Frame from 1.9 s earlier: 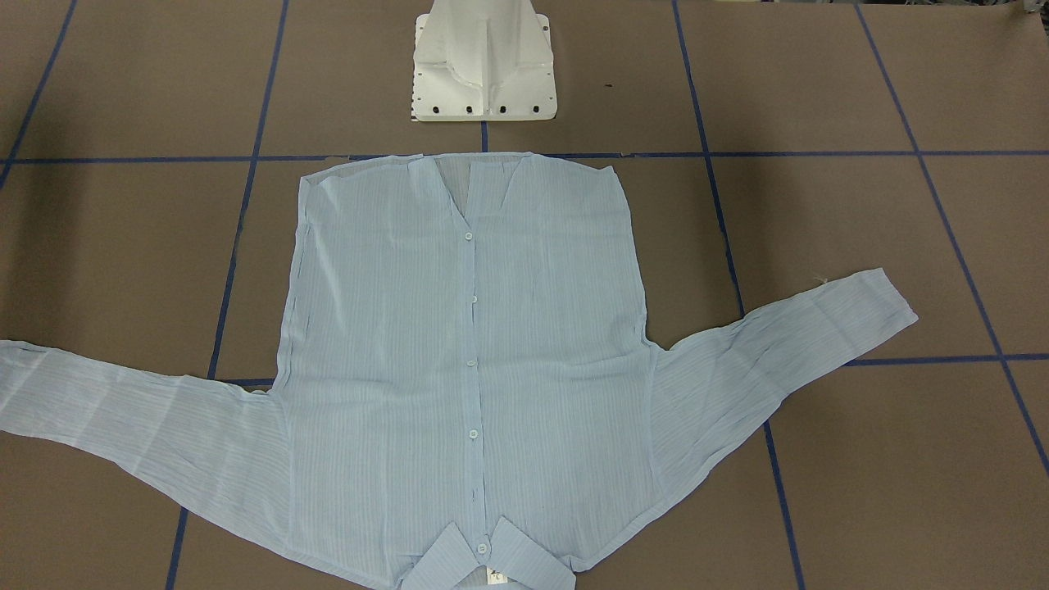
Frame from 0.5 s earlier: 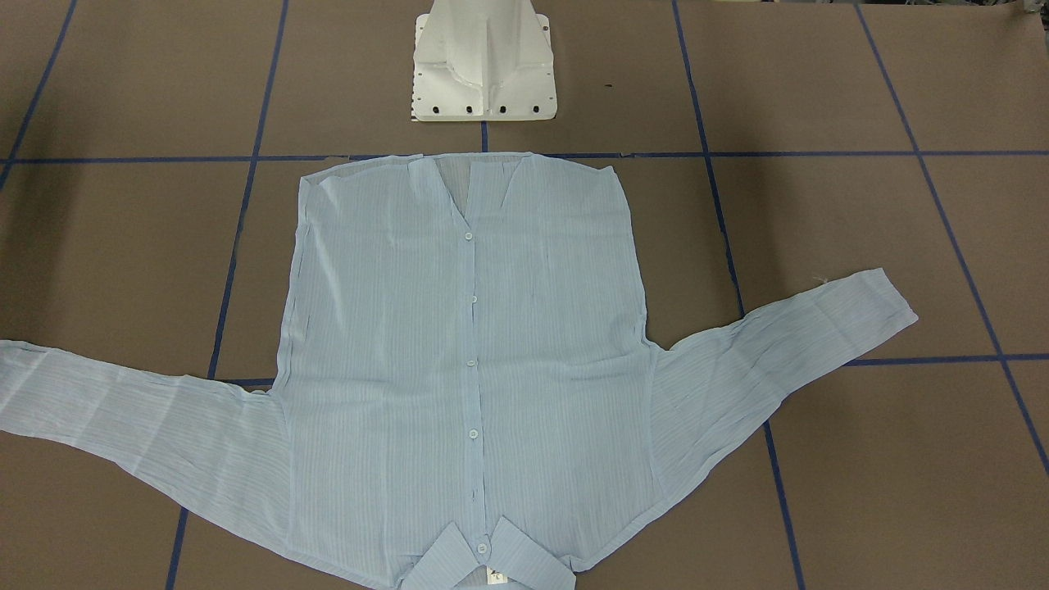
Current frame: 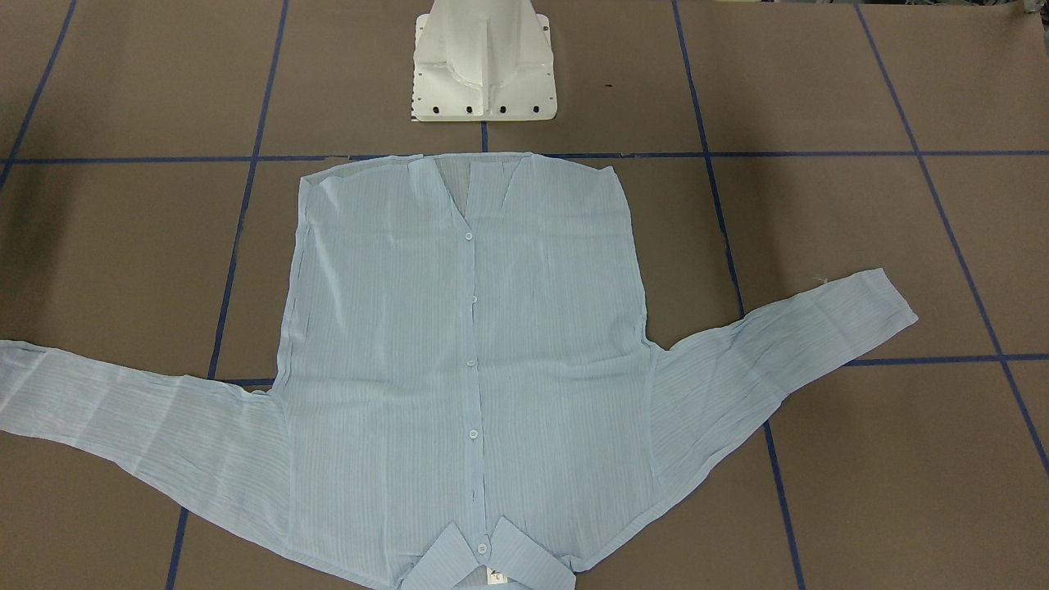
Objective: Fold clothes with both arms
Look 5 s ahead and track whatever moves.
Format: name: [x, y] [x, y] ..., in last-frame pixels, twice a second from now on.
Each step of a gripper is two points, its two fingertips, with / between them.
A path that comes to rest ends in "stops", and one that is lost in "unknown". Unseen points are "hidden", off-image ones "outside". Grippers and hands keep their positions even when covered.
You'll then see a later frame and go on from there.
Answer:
light blue shirt: [452, 383] [452, 383] [452, 383] [452, 383] [452, 383] [452, 383] [452, 383] [457, 383] [463, 383] [469, 382] [480, 380]
robot's right gripper: outside outside outside outside outside outside outside outside outside [147, 384]/[147, 384] [381, 405]/[380, 405]

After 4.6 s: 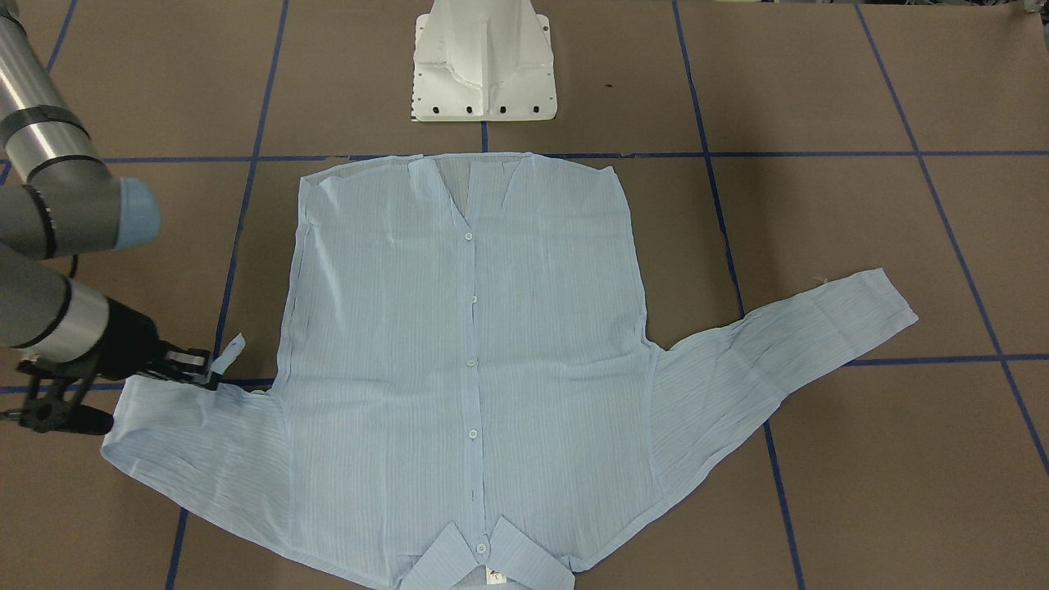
light blue shirt: [470, 382] [484, 379] [497, 377] stops
robot's left gripper: outside outside outside outside outside/[1035, 222] [1028, 279]/[970, 265] [973, 284]/[924, 275] [947, 298]/[899, 292] [928, 309]/[883, 304] [919, 313]/[882, 309] [917, 314]/[887, 311]
robot's right gripper: [216, 385]/[215, 385] [437, 408]/[437, 408] [547, 397]/[547, 397] [565, 400]/[561, 399] [615, 395]/[570, 385] [555, 374]/[493, 358] [435, 360]/[381, 345] [316, 370]/[262, 356] [279, 362]/[225, 350] stops

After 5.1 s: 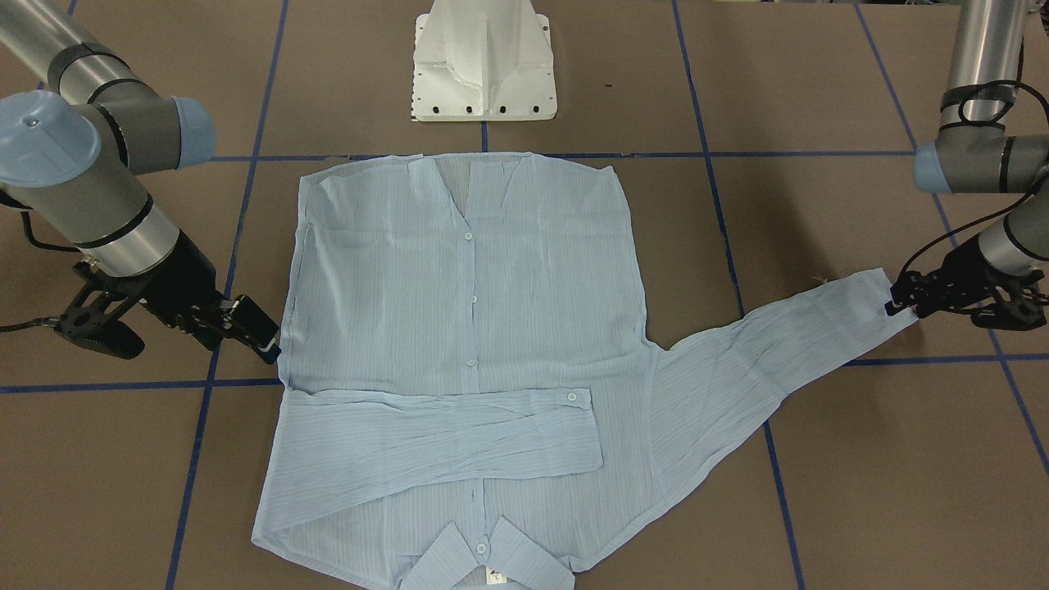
robot's left gripper: [917, 314]/[887, 311] [901, 316]/[895, 315] [894, 317]/[893, 317] [910, 316]/[889, 315] [925, 318]/[892, 317] [924, 319]/[892, 318] [923, 320]/[891, 319] [923, 320]/[892, 319] [923, 320]/[892, 319] [920, 319]/[890, 319] [914, 319]/[890, 319]

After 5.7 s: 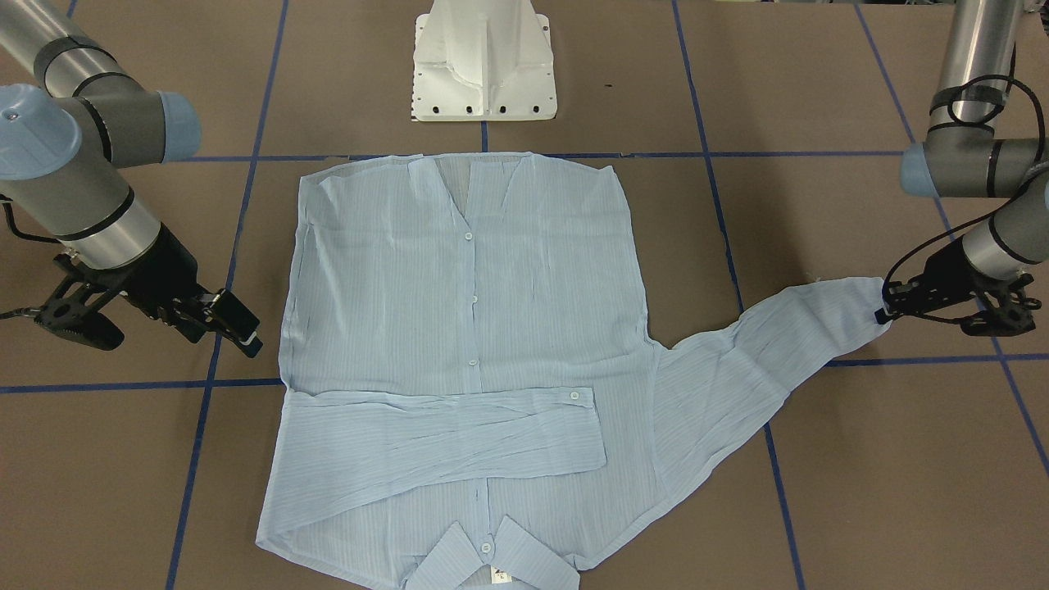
light blue shirt: [497, 377] [488, 377] [478, 377] [473, 377] stops
robot's left gripper: [878, 319]/[877, 319] [768, 304]/[768, 304] [585, 305]/[585, 305] [480, 352]/[479, 352] [438, 378]/[438, 378] [409, 382]/[408, 382] [387, 368]/[376, 371] [418, 336]/[361, 346] [520, 292]/[466, 293] [584, 277]/[532, 271] [594, 275]/[541, 268]
robot's right gripper: [256, 352]/[203, 340] [230, 343]/[177, 332] [185, 343]/[130, 333] [177, 345]/[123, 334] [176, 346]/[121, 336] [174, 345]/[119, 335] [167, 341]/[113, 329] [219, 309]/[167, 299] [260, 241]/[214, 229] [299, 203]/[261, 187] [314, 186]/[279, 170]

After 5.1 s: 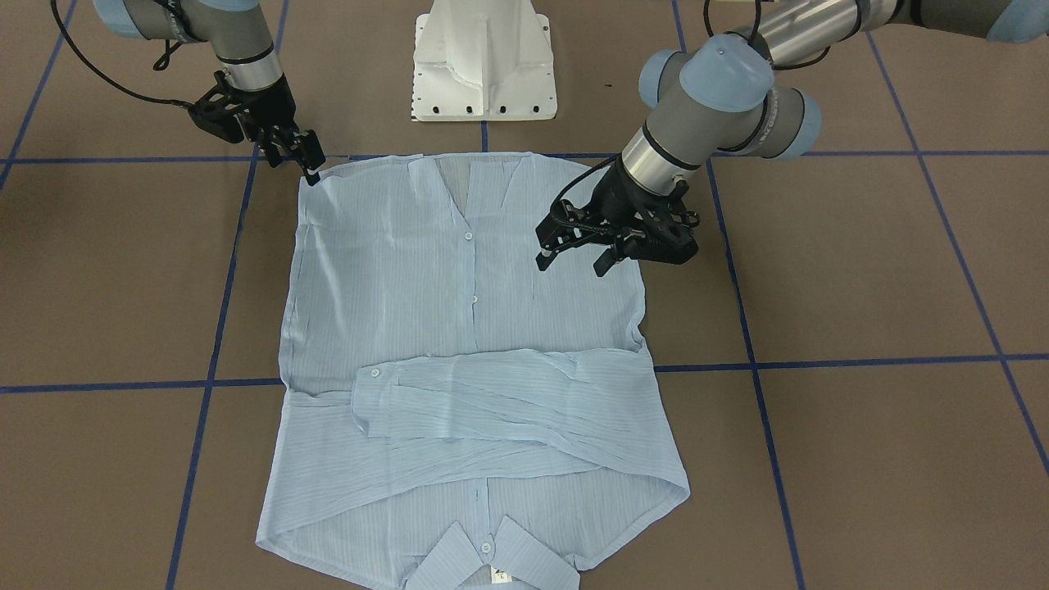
robot's left gripper: [594, 274]/[541, 267] [596, 274]/[543, 268] [598, 275]/[545, 269] [598, 275]/[545, 269] [601, 276]/[548, 270] [605, 275]/[552, 270] [607, 276]/[554, 270] [609, 275]/[557, 270] [624, 236]/[575, 233] [634, 178]/[590, 181] [629, 165]/[588, 171]
robot's right gripper: [314, 185]/[280, 169] [317, 182]/[284, 167] [326, 182]/[293, 167] [325, 185]/[294, 171] [321, 187]/[296, 176] [312, 189]/[301, 183] [317, 192]/[305, 186] stops

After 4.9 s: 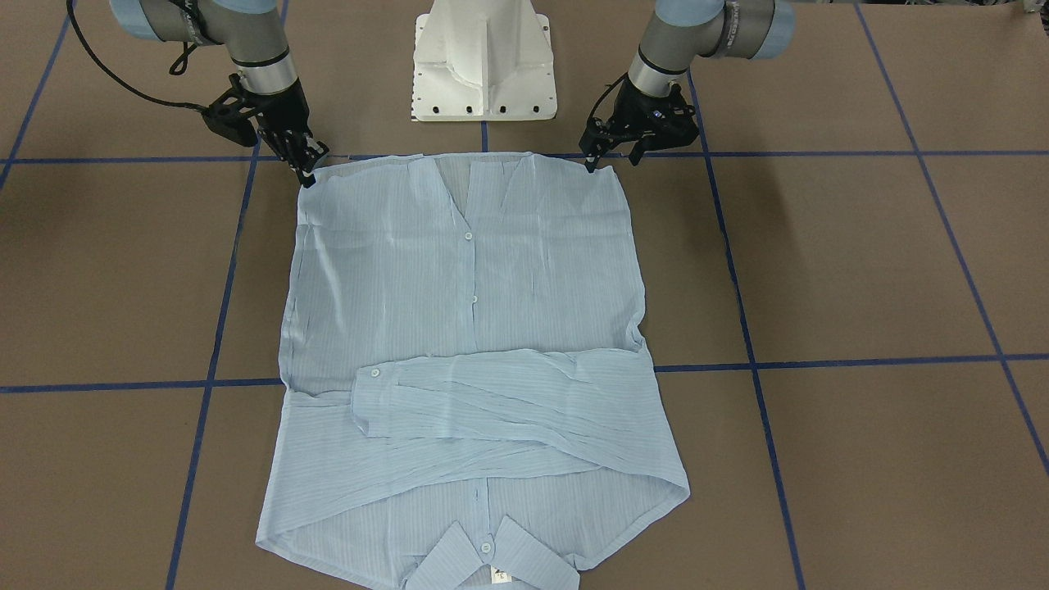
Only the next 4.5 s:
robot's left gripper: [630, 165]/[588, 171] [626, 165]/[590, 171] [621, 167]/[591, 172] [621, 168]/[596, 173] [622, 170]/[598, 175] [612, 176]/[602, 178] [605, 175]/[605, 175] [597, 133]/[597, 133] [612, 140]/[612, 140] [641, 215]/[641, 215]
robot's right gripper: [310, 187]/[310, 187] [308, 188]/[308, 188] [307, 188]/[307, 188] [307, 188]/[307, 188] [306, 188]/[306, 188] [306, 188]/[306, 188] [306, 185]/[306, 185] [286, 148]/[286, 148] [273, 150]/[273, 150] [274, 223]/[274, 223]

